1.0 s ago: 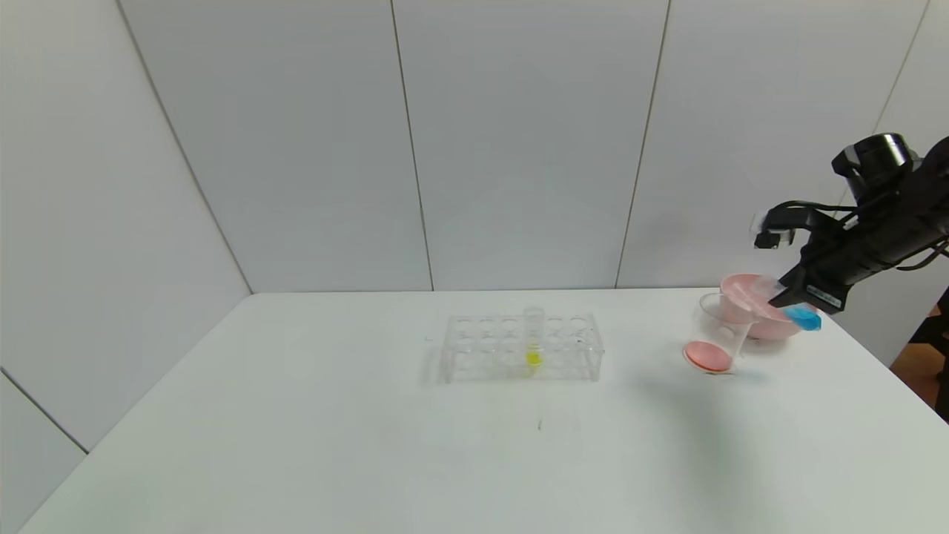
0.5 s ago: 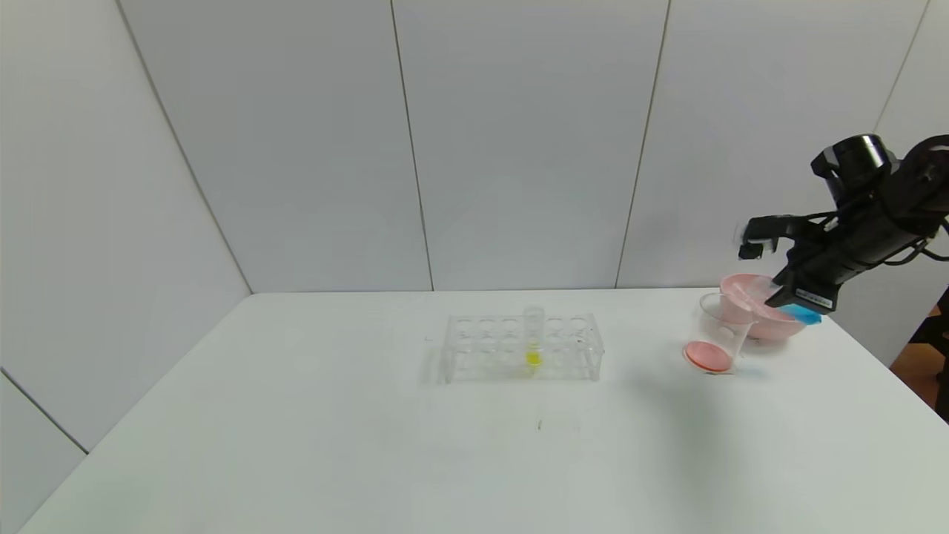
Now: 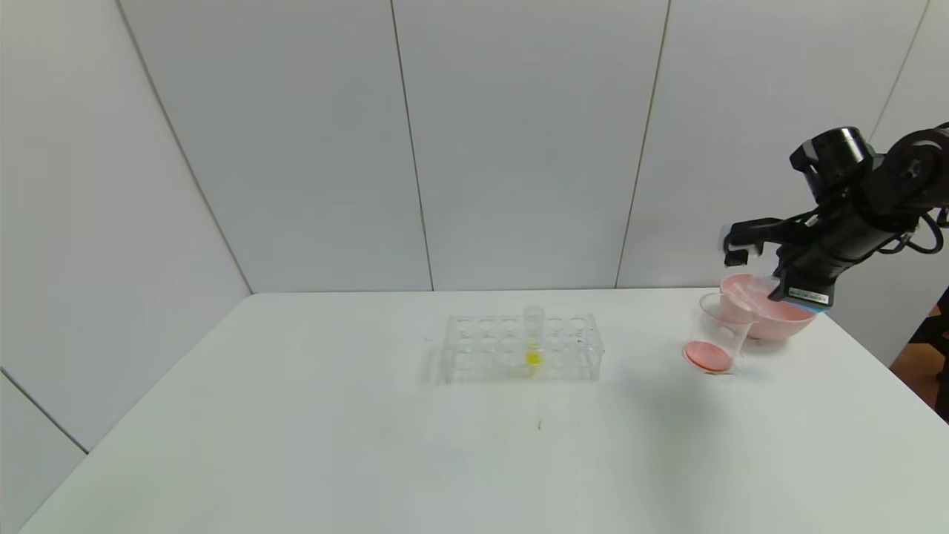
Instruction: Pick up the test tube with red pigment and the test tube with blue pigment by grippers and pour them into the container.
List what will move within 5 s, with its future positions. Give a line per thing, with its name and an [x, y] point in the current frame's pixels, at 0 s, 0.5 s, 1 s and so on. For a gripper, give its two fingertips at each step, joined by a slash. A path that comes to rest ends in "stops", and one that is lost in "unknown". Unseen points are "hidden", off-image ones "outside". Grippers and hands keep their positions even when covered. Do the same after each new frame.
clear test tube for blue pigment: [786, 297] [789, 294] [796, 292] [803, 289] [808, 286] [811, 281] [793, 277] [767, 266] [748, 236] [781, 221] [835, 223]
robot's right gripper: [776, 295]/[778, 280] [775, 297]/[776, 281] [779, 297]/[779, 281] [786, 295]/[785, 279] [788, 293]/[785, 277] [791, 288]/[788, 271] [790, 284]/[787, 267] [754, 277]/[758, 262] [734, 208]/[748, 202] [774, 205]/[791, 205] [838, 206]/[856, 208]

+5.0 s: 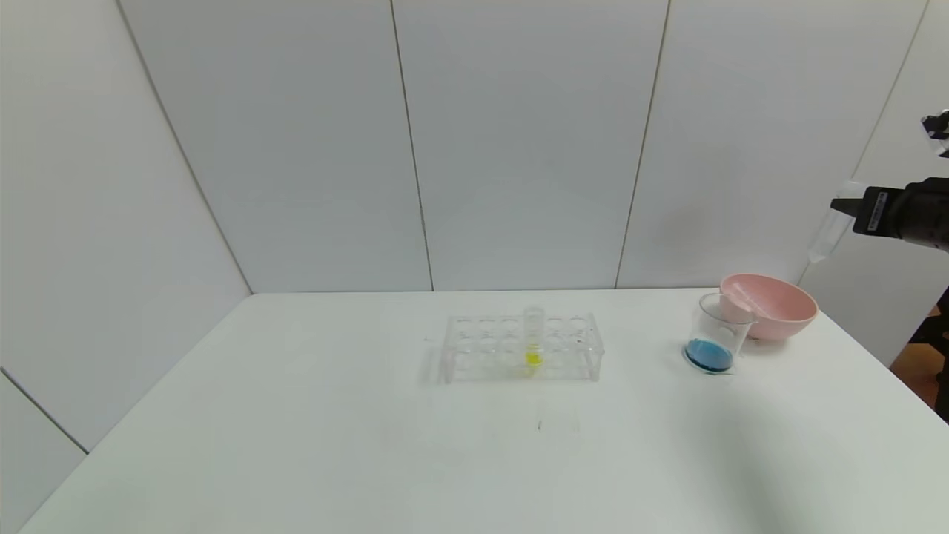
clear test tube for blue pigment: [835, 223] [813, 237] [799, 254] [775, 279] [758, 297] stops
robot's right gripper: [838, 206]/[856, 208] [816, 224]/[833, 225] [798, 244]/[813, 246] [784, 247]/[819, 251] [749, 243]/[797, 246] [670, 246]/[723, 248] [733, 211]/[801, 213] [928, 167]/outside outside stops

